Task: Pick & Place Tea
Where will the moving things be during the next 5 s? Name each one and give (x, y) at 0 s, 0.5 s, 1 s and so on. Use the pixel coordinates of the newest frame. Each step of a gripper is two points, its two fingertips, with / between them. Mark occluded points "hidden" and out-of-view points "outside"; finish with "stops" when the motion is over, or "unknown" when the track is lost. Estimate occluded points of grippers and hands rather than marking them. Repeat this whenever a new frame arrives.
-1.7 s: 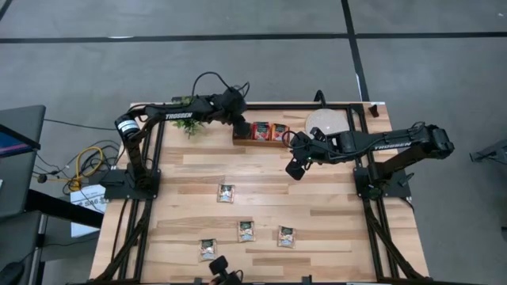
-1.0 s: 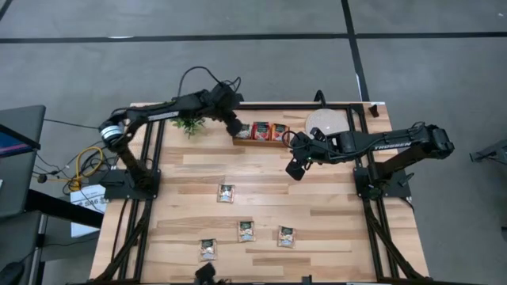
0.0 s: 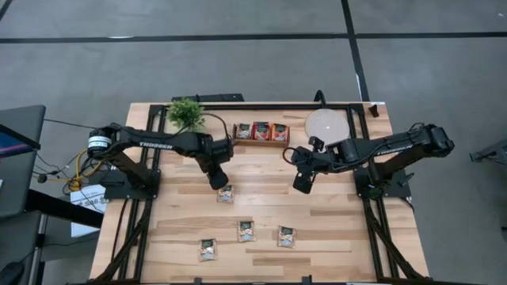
robot's left gripper: (218, 175)/(219, 177) (224, 177)/(224, 179) (233, 175)/(233, 177) (232, 175)/(233, 177) (232, 179)/(233, 182) (225, 181)/(226, 188) (227, 179)/(228, 186) (225, 181)/(226, 189) (226, 183)/(227, 188) (229, 184)/(229, 185) (229, 184)/(229, 184)
robot's right gripper: (294, 164)/(294, 164) (306, 166)/(306, 166) (313, 167)/(313, 167) stops

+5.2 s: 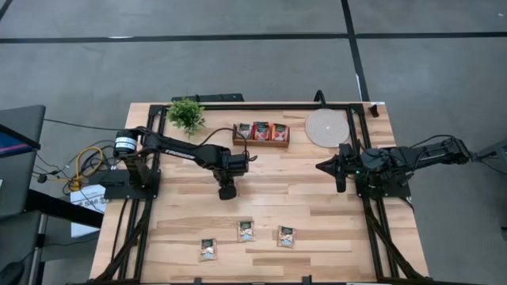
beige and green tea packet: hidden (240, 162) hidden (245, 132) stops
robot's left gripper: (229, 182)/(229, 182) (235, 163)/(235, 163) (241, 131)/(241, 131) (245, 120)/(245, 120) (246, 119)/(246, 119) (244, 119)/(244, 119) (245, 124)/(245, 124) (245, 124)/(245, 124) (246, 126)/(246, 126) (241, 115)/(242, 119) (230, 152)/(231, 157)

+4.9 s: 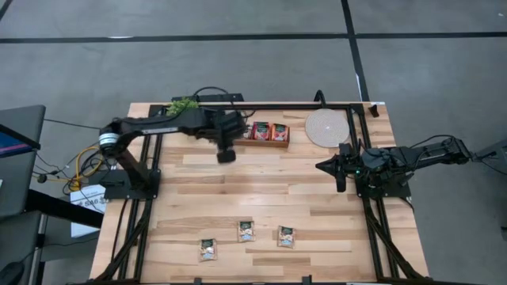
beige and green tea packet: (246, 231) (246, 231) (246, 231) (246, 231) (246, 231) (246, 231) (246, 231) hidden (246, 220) (246, 218) (246, 215)
robot's left gripper: (230, 135)/(231, 140) (236, 183)/(236, 187) (239, 204)/(239, 208) (240, 215)/(240, 220) (244, 217)/(244, 222) (244, 217)/(244, 222) (243, 212)/(244, 217) (243, 206)/(244, 211) (246, 205)/(246, 210) (251, 200)/(250, 205) (249, 203)/(248, 207)

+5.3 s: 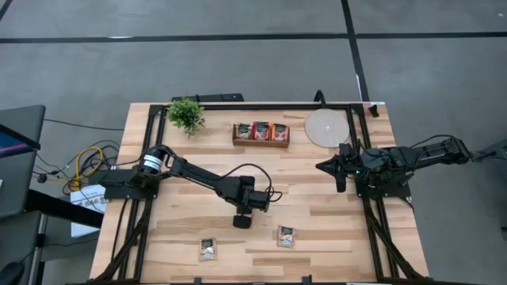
beige and green tea packet: (246, 215) (247, 215) hidden hidden (244, 132) stops
robot's left gripper: (248, 204)/(248, 208) (248, 205)/(248, 205) (246, 181)/(246, 181) (240, 134)/(240, 134) (242, 118)/(242, 118) (244, 122)/(244, 122) (243, 122)/(243, 122) (244, 125)/(244, 125) stops

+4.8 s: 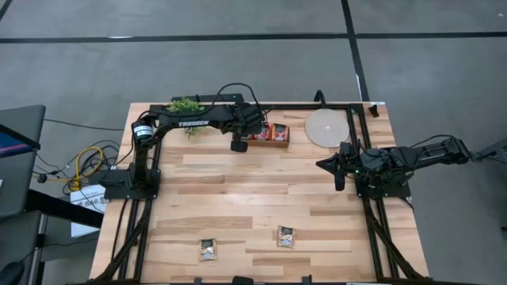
robot's left gripper: (246, 128)/(246, 128) (244, 123)/(244, 127) (222, 141)/(222, 146) (212, 186)/(212, 192) (199, 209)/(198, 215) (201, 229)/(201, 235) (206, 233)/(206, 238) (207, 233)/(207, 238) (206, 236)/(206, 242) (207, 236)/(207, 242) (207, 232)/(207, 237)

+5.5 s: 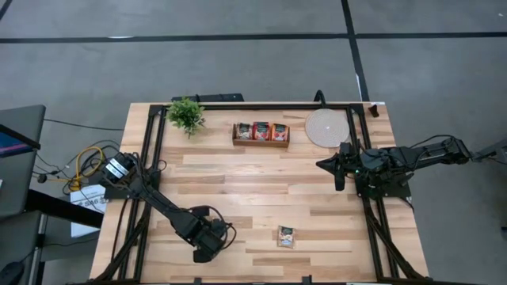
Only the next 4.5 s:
robot's left gripper: (208, 234)/(208, 234) (209, 230)/(209, 230) (206, 223)/(206, 223) (213, 205)/(213, 205) (218, 192)/(218, 192) (218, 201)/(218, 201) (218, 201)/(217, 205) (219, 194)/(219, 201) (217, 198)/(217, 205) (215, 202)/(215, 207)

